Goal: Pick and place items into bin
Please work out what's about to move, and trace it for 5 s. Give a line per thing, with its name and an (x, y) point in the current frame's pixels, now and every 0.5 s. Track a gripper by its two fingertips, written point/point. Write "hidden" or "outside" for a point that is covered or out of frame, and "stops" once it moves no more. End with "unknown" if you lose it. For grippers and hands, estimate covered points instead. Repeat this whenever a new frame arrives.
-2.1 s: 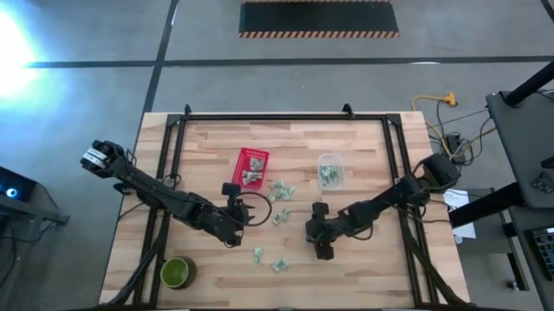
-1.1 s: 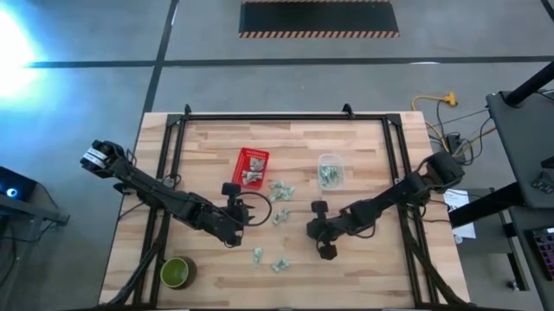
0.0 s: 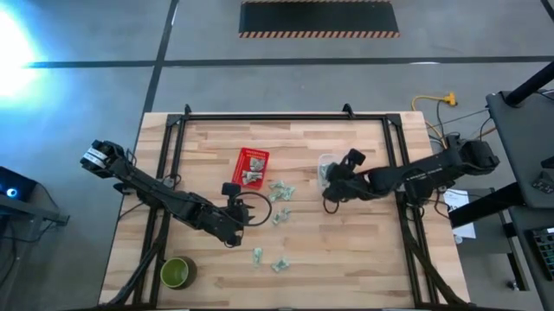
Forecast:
small bag of metal hardware: (257, 257) (257, 257) (257, 257) (257, 257) (257, 257) hidden hidden hidden hidden hidden (254, 196)
robot's left gripper: (254, 208)/(254, 214) (254, 208)/(254, 215) (254, 208)/(254, 215) (254, 233)/(252, 240) (261, 248)/(259, 254) (260, 258)/(257, 264) (261, 255)/(257, 264) (262, 255)/(258, 264) (260, 258)/(259, 260) (263, 248)/(262, 249) (257, 198)/(257, 199)
robot's right gripper: (330, 167)/(331, 166) (331, 167)/(332, 166) (330, 168)/(334, 163) (322, 183)/(326, 175) (323, 193)/(325, 184) stops

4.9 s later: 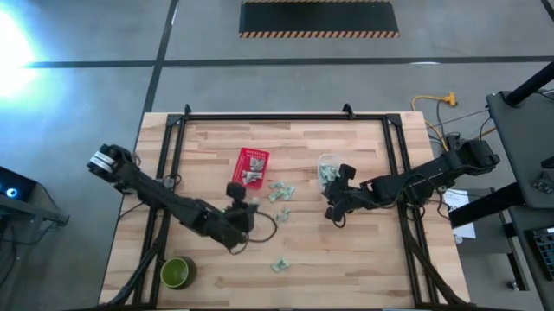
small bag of metal hardware: (254, 204) (255, 167) stops
robot's left gripper: (258, 206)/(258, 206) (252, 170)/(252, 170) (251, 162)/(252, 165) (252, 160)/(253, 167) (260, 191)/(260, 198) (250, 220)/(249, 228) stops
robot's right gripper: (322, 192)/(324, 186) (322, 192)/(324, 186) (322, 192)/(324, 186) (320, 192)/(321, 186) (302, 220)/(301, 213) (287, 218)/(286, 212) (286, 218)/(285, 209) (285, 220)/(283, 209) (287, 218)/(286, 208) (288, 214)/(287, 210) (290, 212)/(290, 212)

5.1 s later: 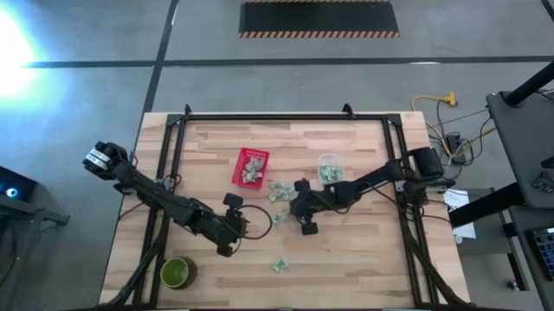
small bag of metal hardware: (287, 213) (304, 197) (321, 179) (327, 173) stops
small bag of metal hardware: (277, 219) (277, 219) (277, 219) (277, 219) (277, 219) (277, 219) (277, 219) (277, 219) (277, 219) (275, 214) (273, 207)
robot's left gripper: (249, 223)/(247, 230) (249, 223)/(247, 230) (249, 223)/(248, 230) (250, 222)/(249, 230) (250, 222)/(249, 230) (256, 212)/(256, 219) (271, 215)/(271, 222) (276, 217)/(276, 224) (277, 219)/(277, 226) (277, 219)/(277, 224) (275, 219)/(275, 219)
robot's right gripper: (290, 212)/(290, 211) (303, 198)/(303, 198) (324, 179)/(324, 179) (332, 176)/(332, 176) (336, 175)/(337, 173) (334, 177)/(338, 170) (323, 187)/(326, 180) (320, 195)/(321, 188) stops

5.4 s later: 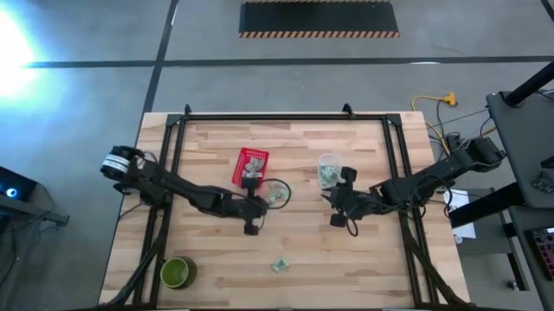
small bag of metal hardware: (271, 201) (257, 171) (254, 161) stops
robot's left gripper: (269, 205)/(269, 205) (258, 173)/(258, 173) (254, 160)/(254, 160) (251, 159)/(253, 165) (251, 187)/(253, 195) (246, 222)/(245, 231) stops
robot's right gripper: (322, 194)/(323, 190) (322, 194)/(323, 191) (322, 194)/(323, 191) (318, 195)/(319, 192) (299, 206)/(299, 202) (284, 197)/(285, 189) (280, 199)/(281, 189) (282, 197)/(283, 188) (282, 194)/(282, 190) (282, 192)/(282, 192) (287, 190)/(287, 190)

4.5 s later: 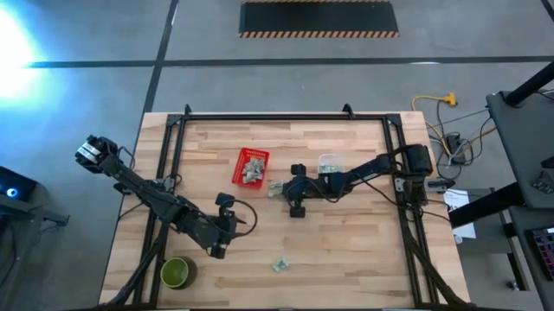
small bag of metal hardware: (275, 192) (282, 190) (306, 180) (325, 172) stops
robot's left gripper: (246, 224)/(244, 232) (245, 224)/(244, 232) (246, 224)/(244, 232) (245, 224)/(244, 232) (245, 224)/(244, 232) (245, 224)/(244, 232) (258, 245)/(255, 253) (269, 256)/(267, 264) (273, 261)/(272, 269) stops
robot's right gripper: (282, 192)/(282, 192) (287, 190)/(287, 190) (302, 181)/(302, 181) (328, 171)/(328, 171) (337, 172)/(337, 172) (331, 179)/(335, 172) (314, 193)/(316, 185) (315, 199)/(316, 191) stops

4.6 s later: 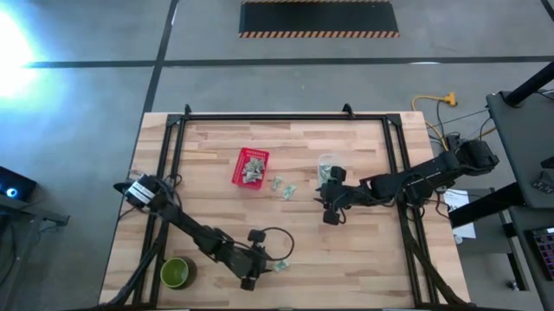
small bag of metal hardware: (280, 265) (280, 265) (281, 264) (278, 256) (269, 230) (261, 196) (257, 165) (256, 166) stops
robot's left gripper: (274, 262)/(272, 270) (277, 262)/(276, 270) (276, 264)/(276, 265) (276, 263)/(276, 263) (265, 232)/(265, 232) (255, 193)/(255, 193) (245, 169)/(245, 169) (244, 168)/(245, 170) (249, 169)/(250, 174) (252, 208)/(252, 214) (247, 227)/(246, 233)
robot's right gripper: (315, 198)/(316, 191) (315, 198)/(316, 191) (315, 198)/(316, 192) (315, 197)/(316, 192) (314, 197)/(315, 193) (314, 196)/(314, 193) (314, 197)/(315, 193) (314, 196)/(315, 193) (311, 196)/(311, 193) (304, 203)/(305, 195) (288, 198)/(290, 186)

